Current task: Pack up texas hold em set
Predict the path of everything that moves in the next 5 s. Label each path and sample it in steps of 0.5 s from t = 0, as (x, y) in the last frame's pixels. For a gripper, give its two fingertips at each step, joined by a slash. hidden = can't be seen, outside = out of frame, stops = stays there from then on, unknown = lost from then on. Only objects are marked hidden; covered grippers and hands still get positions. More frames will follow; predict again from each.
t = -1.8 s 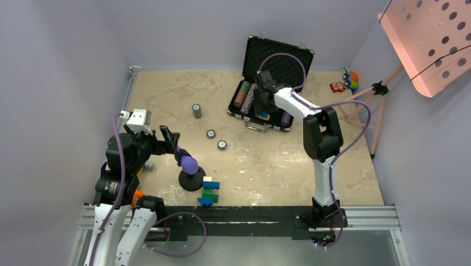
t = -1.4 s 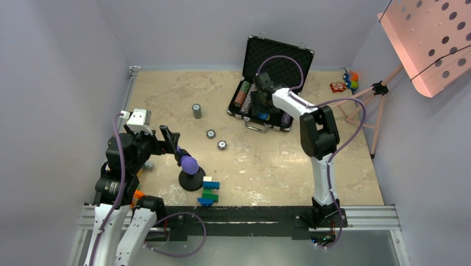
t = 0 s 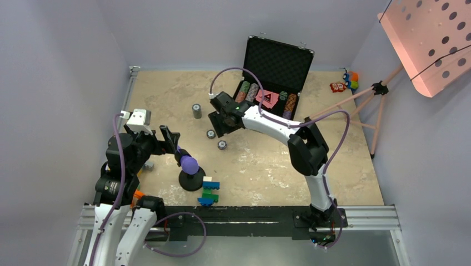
robot's left gripper: (156, 131)/(179, 133) (156, 131)/(179, 133) (156, 131)/(179, 133) (156, 131)/(179, 133) (156, 131)/(179, 133) (155, 130)/(178, 132) (155, 116)/(178, 118) (190, 114)/(203, 114) (220, 124)/(227, 123) (226, 131)/(232, 128) (230, 131)/(234, 128)
robot's right gripper: (221, 134)/(234, 127) (218, 141)/(231, 134) (218, 145)/(230, 139) (217, 148)/(228, 142) (218, 148)/(225, 144) (218, 147)/(225, 143) (221, 130)/(229, 126) (235, 132)/(242, 127) (239, 134)/(245, 127) (235, 135)/(241, 127) (233, 136)/(239, 129)

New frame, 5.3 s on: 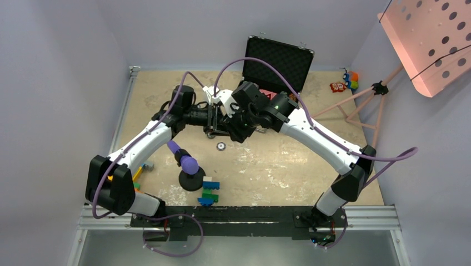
short gray chip stack: hidden hidden hidden (234, 122) (229, 106) hidden hidden hidden hidden hidden hidden
robot's left gripper: (232, 134)/(236, 132) (236, 135)/(237, 134) (236, 131)/(236, 131) (234, 121)/(234, 121) (227, 105)/(228, 104) (230, 104)/(231, 103) (233, 103)/(234, 102) (234, 106)/(235, 105) (234, 108)/(236, 106) (234, 108)/(239, 103) (235, 107)/(240, 102)
robot's right gripper: (233, 137)/(239, 130) (234, 139)/(240, 131) (232, 136)/(245, 122) (253, 122)/(272, 110) (260, 119)/(280, 110) stops

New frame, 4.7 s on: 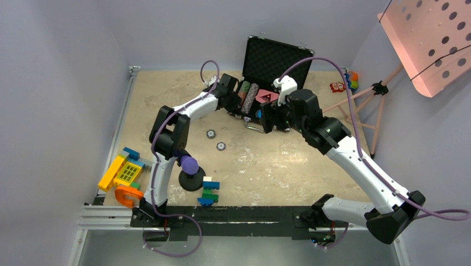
robot's left gripper: (235, 107)/(240, 102) (235, 107)/(241, 101) (235, 107)/(243, 100) (234, 107)/(244, 99) (232, 104)/(242, 95) (226, 99)/(239, 92) (203, 108)/(220, 106) (179, 118)/(198, 118) (165, 122)/(187, 123) stops
robot's right gripper: (261, 120)/(281, 111) (260, 120)/(280, 112) (260, 120)/(280, 112) (260, 120)/(280, 112) (260, 120)/(280, 112) (260, 120)/(280, 112) (260, 121)/(280, 112) (239, 138)/(256, 129) (218, 146)/(233, 139) (214, 146)/(227, 140) (217, 149)/(227, 144)

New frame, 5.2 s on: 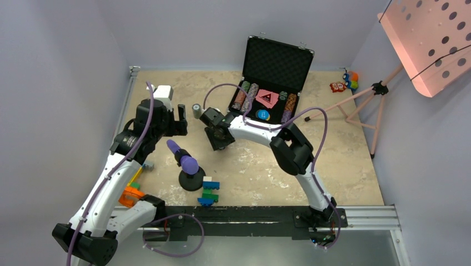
short gray chip stack: hidden hidden hidden hidden hidden hidden hidden hidden hidden (220, 118) (228, 111)
robot's left gripper: (164, 122)/(186, 123) (164, 122)/(186, 123) (164, 122)/(186, 123) (177, 124)/(197, 124) (206, 128)/(218, 125) (217, 132)/(224, 128) (222, 135)/(227, 132) (227, 134)/(228, 133) (227, 133)/(227, 133) (221, 122)/(222, 122) (229, 109)/(229, 109)
robot's right gripper: (218, 148)/(227, 144) (219, 147)/(226, 145) (222, 145)/(229, 142) (224, 137)/(232, 133) (226, 137)/(233, 132) (226, 139)/(232, 133) (225, 138)/(231, 132) (225, 137)/(231, 131) (225, 137)/(235, 127) (244, 127)/(258, 119) (267, 116)/(282, 112)

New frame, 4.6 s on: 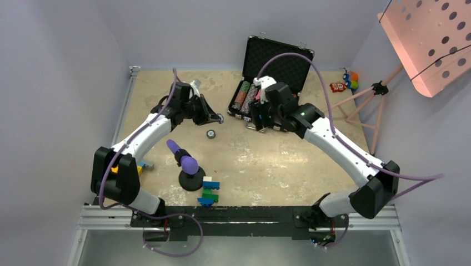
short gray chip stack: (220, 118) (230, 110) hidden hidden hidden hidden hidden hidden (236, 107) stops
robot's left gripper: (220, 119)/(220, 119) (230, 108)/(230, 108) (231, 105)/(231, 104) (232, 108)/(232, 108) (234, 107)/(234, 106) (234, 109)/(235, 108) (234, 108)/(238, 105) (235, 106)/(242, 101) (224, 101)/(239, 95) (185, 102)/(206, 98) (184, 108)/(203, 107)
robot's right gripper: (253, 122)/(268, 115) (268, 116)/(284, 112) stops

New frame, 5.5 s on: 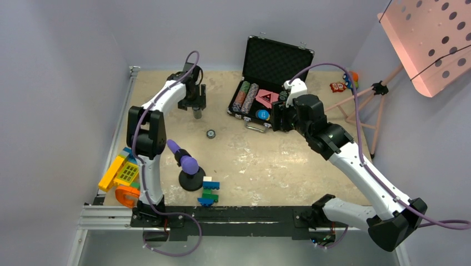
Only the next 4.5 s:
tall gray chip stack: (197, 111) (197, 111) (197, 114) (211, 122) (224, 131) (230, 138) (232, 140) (232, 141) (233, 142) (255, 124)
robot's left gripper: (187, 109)/(202, 109) (192, 108)/(200, 108) (192, 111)/(200, 111) (200, 107)/(209, 110) (221, 125)/(228, 133) (227, 133)/(233, 141) (228, 133)/(234, 142) (227, 134)/(232, 143) (224, 130)/(234, 146) (210, 114)/(225, 132)
robot's right gripper: (271, 117)/(287, 112) (272, 117)/(288, 113) (270, 120)/(288, 115) (252, 129)/(269, 126) (239, 133)/(251, 136) (230, 138)/(243, 141) (226, 138)/(239, 141) (223, 139)/(236, 141) (226, 140)/(238, 141) (258, 117)/(273, 115)

